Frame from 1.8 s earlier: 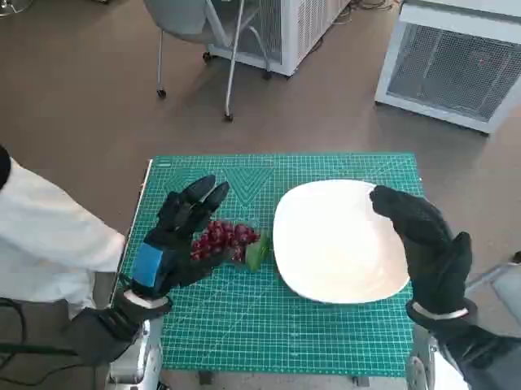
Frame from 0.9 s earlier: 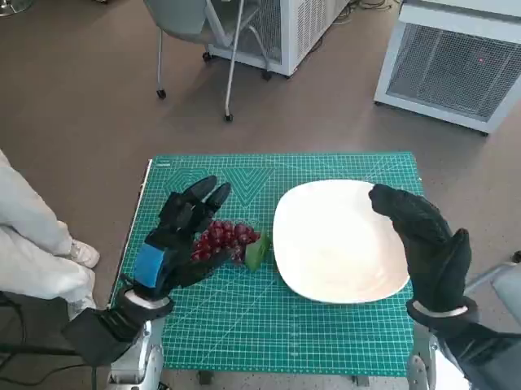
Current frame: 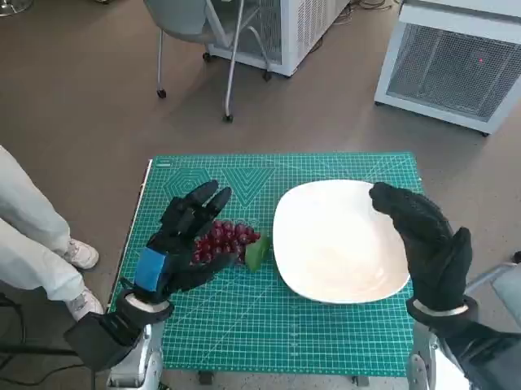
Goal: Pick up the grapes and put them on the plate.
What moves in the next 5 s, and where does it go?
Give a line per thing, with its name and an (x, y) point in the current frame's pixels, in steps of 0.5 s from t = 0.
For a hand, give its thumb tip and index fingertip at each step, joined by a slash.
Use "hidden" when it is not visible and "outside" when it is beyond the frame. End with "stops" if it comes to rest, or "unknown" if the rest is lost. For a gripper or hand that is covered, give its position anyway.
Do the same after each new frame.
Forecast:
left black robot hand: (235, 256)/(230, 189) (222, 261)/(228, 194) (215, 264)/(232, 200) (220, 263)/(242, 204) (223, 260)/(246, 207) (225, 257)/(244, 210) (226, 255)/(242, 213) (227, 253)/(242, 215) stops

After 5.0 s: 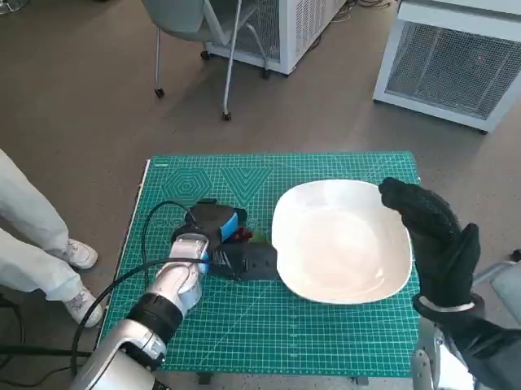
bunch of red grapes with green leaf: (230, 242) (229, 241) (225, 234) (221, 228) (217, 220) (213, 218) (211, 219) (220, 216) (269, 186) (320, 174) (335, 181)
left black robot hand: (227, 253)/(243, 218) (225, 252)/(242, 218) (221, 245)/(237, 214) (217, 238)/(235, 209) (212, 230)/(236, 198) (208, 227)/(235, 194) (204, 228)/(232, 196) (214, 225)/(242, 194) (263, 198)/(296, 163) (314, 188)/(358, 151) (329, 195)/(398, 138)
right black-gloved robot hand: (472, 226)/(383, 184) (473, 227)/(383, 184) (471, 227)/(382, 185) (471, 227)/(382, 186) (474, 226)/(383, 184) (475, 225)/(383, 184) (475, 226)/(383, 184) (476, 226)/(384, 183) (480, 227)/(387, 184) (489, 235)/(396, 189) (496, 240)/(404, 192)

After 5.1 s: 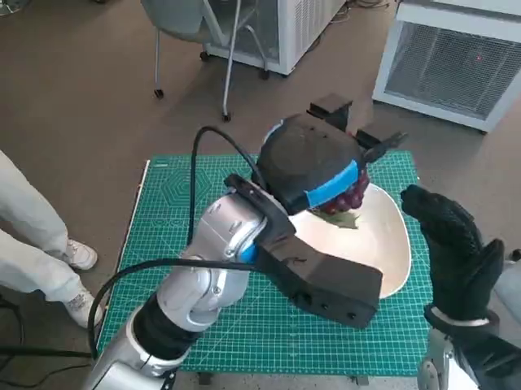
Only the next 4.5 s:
bunch of red grapes with green leaf: (336, 183) (332, 205) (327, 227) (324, 240) stops
left black robot hand: (330, 197)/(405, 136) (333, 199)/(404, 137) (337, 202)/(402, 138) (323, 202)/(374, 132) (283, 197)/(305, 115) (231, 201)/(234, 127) (212, 219)/(212, 149) (217, 228)/(221, 160) (218, 232)/(222, 163) (218, 241)/(220, 170)
right black-gloved robot hand: (497, 241)/(405, 193) (499, 242)/(407, 193) (500, 243)/(408, 193) (501, 243)/(409, 192) (501, 240)/(408, 189) (499, 238)/(406, 187) (496, 235)/(403, 186) (493, 232)/(401, 187) stops

